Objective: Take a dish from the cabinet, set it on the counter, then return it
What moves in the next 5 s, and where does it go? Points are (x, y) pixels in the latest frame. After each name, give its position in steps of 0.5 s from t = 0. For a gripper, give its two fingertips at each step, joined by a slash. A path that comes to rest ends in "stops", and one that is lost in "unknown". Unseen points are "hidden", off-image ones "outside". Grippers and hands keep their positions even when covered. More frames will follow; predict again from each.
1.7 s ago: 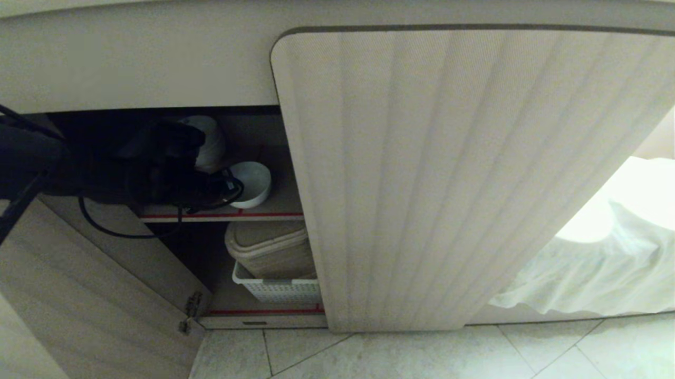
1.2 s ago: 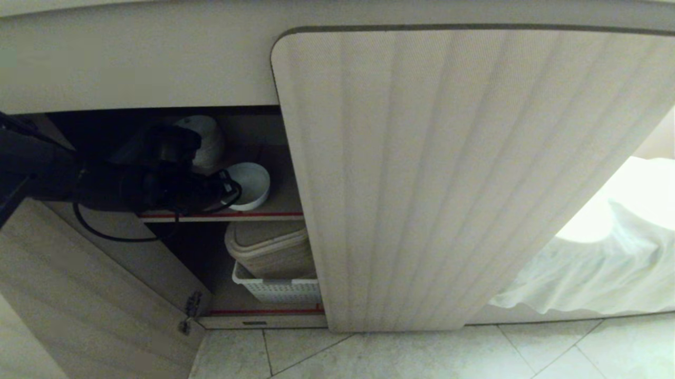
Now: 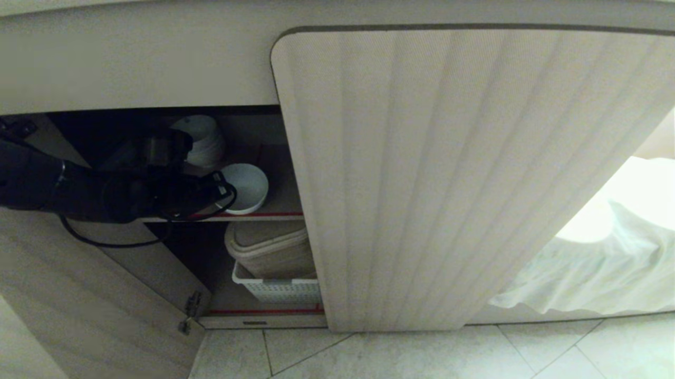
small white bowl: (242, 188) (237, 195) (234, 203) (232, 212) (229, 226) (225, 240) (221, 255) (209, 282) (196, 321) (183, 356) (172, 372)
robot's left gripper: (212, 194)/(217, 191) (209, 201)/(214, 198) (204, 210)/(209, 207) (203, 218)/(208, 215) (200, 230)/(205, 227) (200, 238)/(205, 235) (193, 257)/(199, 254) (179, 282)/(186, 279) (168, 318)/(175, 315) (156, 353)/(164, 351) outside

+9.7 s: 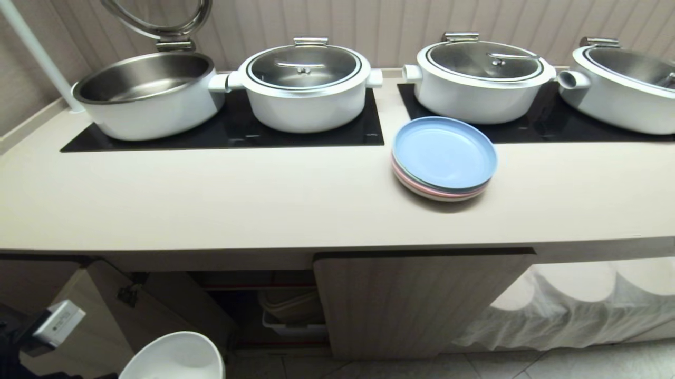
small white bowl: (171, 371) (171, 371) (171, 371) (171, 370) (171, 370) (171, 369) (172, 363) (179, 344) (197, 299) (215, 255) (234, 243)
robot's left gripper: (142, 377)/(150, 374) (142, 377)/(150, 374) (142, 377)/(150, 375) (143, 376)/(150, 374) (142, 376)/(150, 373) (142, 376)/(150, 373) (143, 370)/(150, 367) (152, 343)/(159, 341) (168, 300)/(175, 297) (189, 256)/(195, 253) (217, 234)/(222, 231)

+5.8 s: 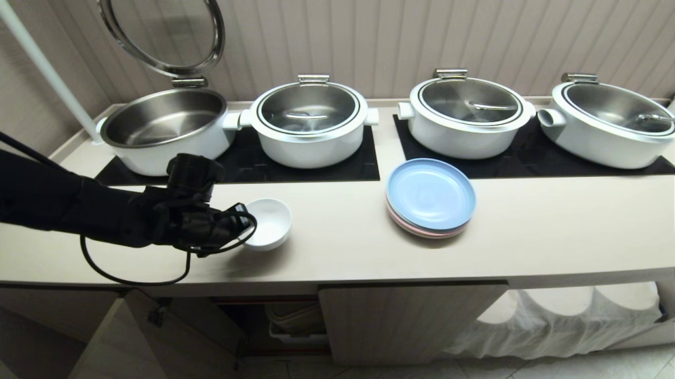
robot's left gripper: (237, 231)/(242, 228) (241, 231)/(246, 228) (249, 230)/(254, 226) (250, 229)/(254, 227) (243, 231)/(264, 216) (238, 227)/(269, 205) (230, 220)/(265, 196) (217, 224)/(256, 198) (209, 223)/(234, 207) (188, 235)/(190, 234) (126, 266)/(128, 266)

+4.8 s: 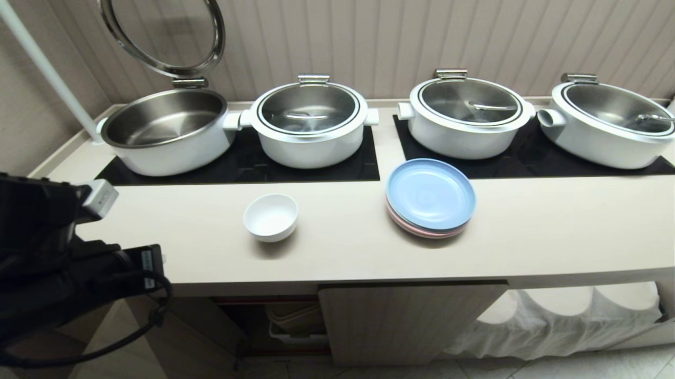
robot's left gripper: (153, 254)/(155, 253) (91, 294)/(93, 294) (40, 378)/(42, 378) outside outside outside outside outside outside outside outside

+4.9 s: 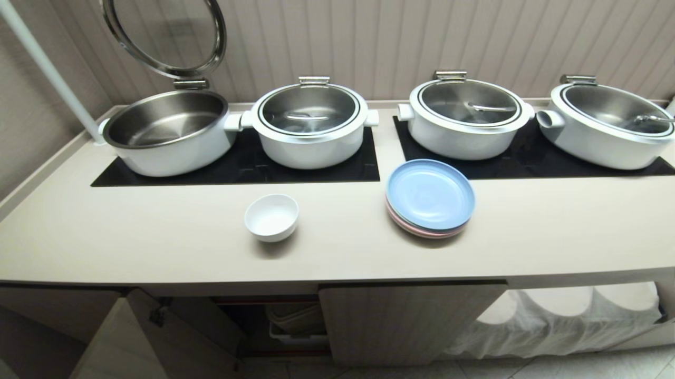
robot's left gripper: outside (30, 351)/(32, 351) (70, 283)/(72, 283) (127, 217)/(129, 217) (192, 202)/(193, 202) (226, 207)/(227, 207) (234, 214)/(236, 214) (228, 215)/(241, 215) (214, 216)/(250, 216) (210, 221)/(254, 221) (218, 225)/(261, 225)

